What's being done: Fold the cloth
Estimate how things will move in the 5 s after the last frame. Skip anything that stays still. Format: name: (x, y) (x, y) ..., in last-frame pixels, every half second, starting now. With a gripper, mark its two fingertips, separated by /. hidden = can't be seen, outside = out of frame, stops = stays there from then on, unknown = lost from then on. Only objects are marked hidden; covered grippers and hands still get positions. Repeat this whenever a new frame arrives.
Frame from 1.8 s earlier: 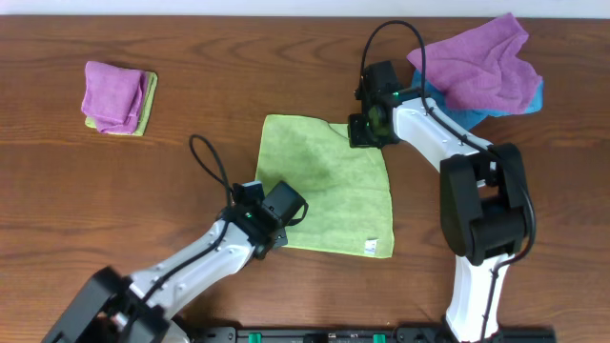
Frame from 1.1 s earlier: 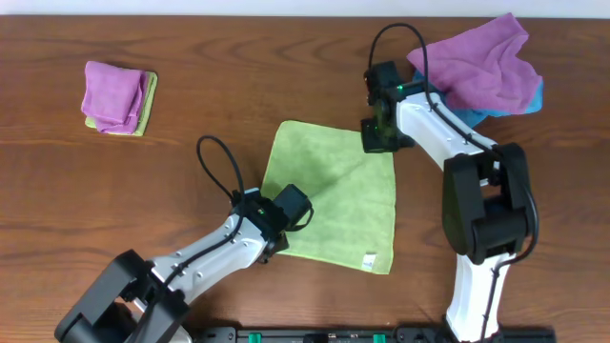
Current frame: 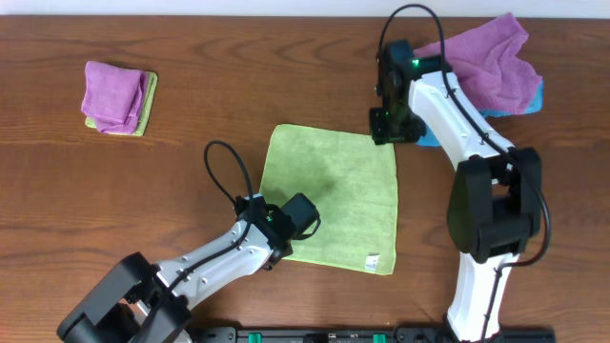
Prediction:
robot's left gripper: (260, 249)/(261, 248) (261, 249)/(262, 249) (266, 248)/(266, 248) (266, 248)/(267, 248) (273, 251)/(273, 251) (261, 256)/(262, 256) (242, 242)/(243, 241) (229, 243)/(240, 239) (246, 263)/(262, 257) (250, 268)/(266, 260) (251, 267)/(268, 259)
robot's right gripper: (381, 143)/(397, 142) (407, 139)/(407, 139) (384, 165)/(384, 165) (379, 175)/(379, 175) (374, 160)/(374, 160) (383, 143)/(383, 143) (414, 179)/(414, 179) (396, 252)/(398, 252) (399, 256)/(414, 259) (399, 255)/(411, 262) (394, 247)/(405, 256)

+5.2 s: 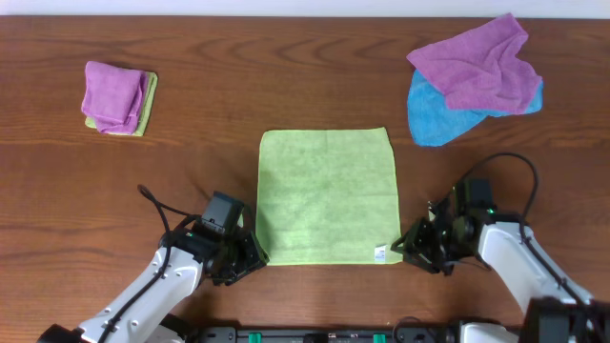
light green cloth with white tag: (329, 197) (329, 198) (330, 201) (329, 206) (325, 196) (324, 175) (323, 163) (323, 167) (322, 171) (320, 176) (316, 182)
robot's left gripper: (251, 267)/(268, 259) (259, 259)/(269, 254) (266, 262)/(266, 262) (263, 260)/(263, 260) (264, 218)/(265, 217) (258, 152)/(258, 151) (257, 174)/(257, 174) (245, 189)/(268, 178) (249, 178)/(271, 171) (248, 181)/(270, 174) (244, 181)/(263, 176)
robot's right gripper: (393, 248)/(404, 257) (393, 249)/(399, 255) (399, 264)/(399, 264) (399, 262)/(399, 262) (399, 209)/(399, 209) (381, 141)/(381, 141) (382, 168)/(382, 168) (382, 170)/(387, 173) (386, 150)/(386, 150) (378, 165)/(378, 165) (373, 191)/(373, 191)

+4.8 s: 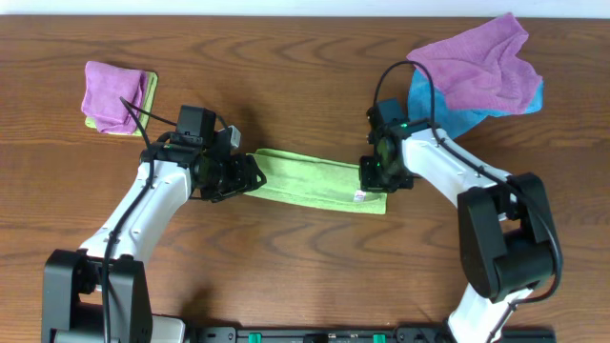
light green cloth with white tag: (316, 182) (315, 183) (315, 184) (313, 188) (312, 189) (311, 189) (311, 190) (349, 191) (363, 196) (356, 198) (354, 197)
robot's left gripper: (242, 186)/(265, 180) (259, 161)/(260, 161) (262, 175)/(263, 175) (255, 190)/(256, 190) (255, 190)/(256, 190) (255, 190)/(256, 190) (256, 190)/(257, 190) (236, 182)/(237, 182) (219, 196)/(219, 196) (214, 199)/(224, 196) (225, 184)/(244, 180)
robot's right gripper: (373, 190)/(373, 190) (372, 190)/(372, 190) (372, 190)/(372, 190) (372, 189)/(372, 189) (387, 155)/(400, 156) (377, 199)/(396, 208) (361, 202)/(362, 203) (432, 186)/(432, 186) (366, 191)/(366, 191) (319, 218)/(328, 216) (327, 191)/(333, 189)

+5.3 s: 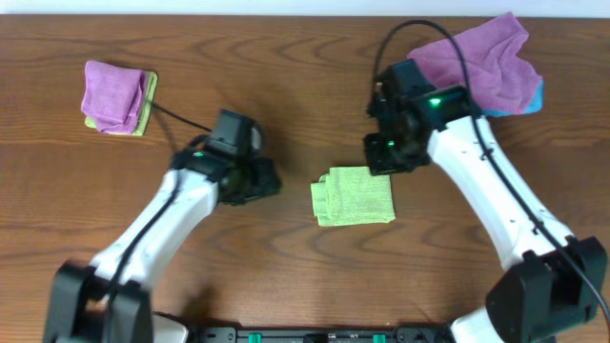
light green cloth with white tag: (354, 196) (354, 196) (353, 196) (342, 198) (229, 101) (98, 63) (105, 79) (100, 84) (103, 91) stops
robot's left gripper: (260, 189)/(283, 183) (303, 193)/(331, 189) (316, 196)/(345, 192) (326, 201)/(327, 200) (214, 101)/(215, 100) (84, 70)/(84, 69) (92, 70)/(92, 69) (93, 91)/(93, 90) (105, 120)/(105, 85) (128, 132)/(127, 97) (63, 65)/(64, 63)
robot's right gripper: (379, 166)/(379, 166) (410, 186)/(410, 186) (391, 192)/(391, 192) (372, 198)/(372, 198) (382, 195)/(382, 195) (380, 197)/(380, 197) (371, 203)/(371, 203) (369, 204)/(369, 204) (367, 204)/(367, 204) stops

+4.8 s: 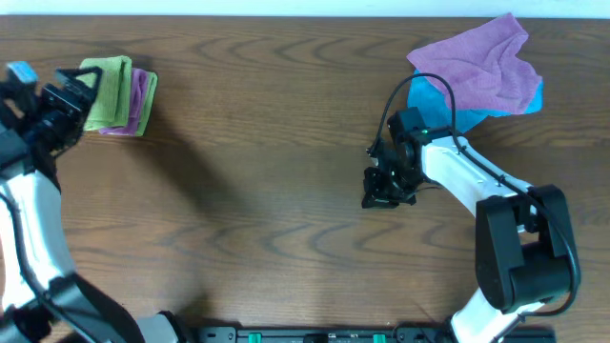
robot's left gripper: (88, 97)/(98, 71) (76, 61)/(76, 61) (115, 76)/(115, 75) (129, 83)/(129, 82) (118, 46)/(118, 45) (167, 18)/(168, 17) (262, 35)/(278, 39) (183, 96)/(226, 91) (162, 179)/(217, 184) (167, 204)/(219, 208) (153, 204)/(207, 206)
robot's right gripper: (364, 205)/(364, 205) (364, 205)/(364, 205) (356, 209)/(356, 209) (355, 209)/(355, 209) (355, 208)/(355, 208) (370, 177)/(370, 177) (388, 183)/(413, 175) (396, 186)/(447, 173) (410, 229)/(463, 212) (406, 236)/(456, 223) (406, 237)/(456, 224)

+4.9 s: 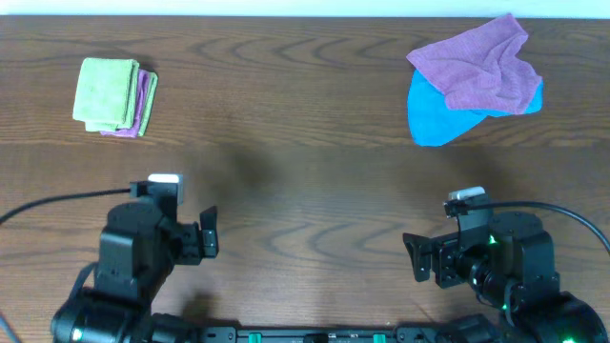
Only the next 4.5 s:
robot's left gripper: (160, 207)/(214, 210) (156, 210)/(205, 209) stops
robot's right gripper: (406, 237)/(456, 223) (405, 237)/(456, 224) (405, 237)/(456, 224) (405, 237)/(456, 224) (406, 235)/(457, 222) (435, 232)/(491, 226) (418, 244)/(467, 237) stops

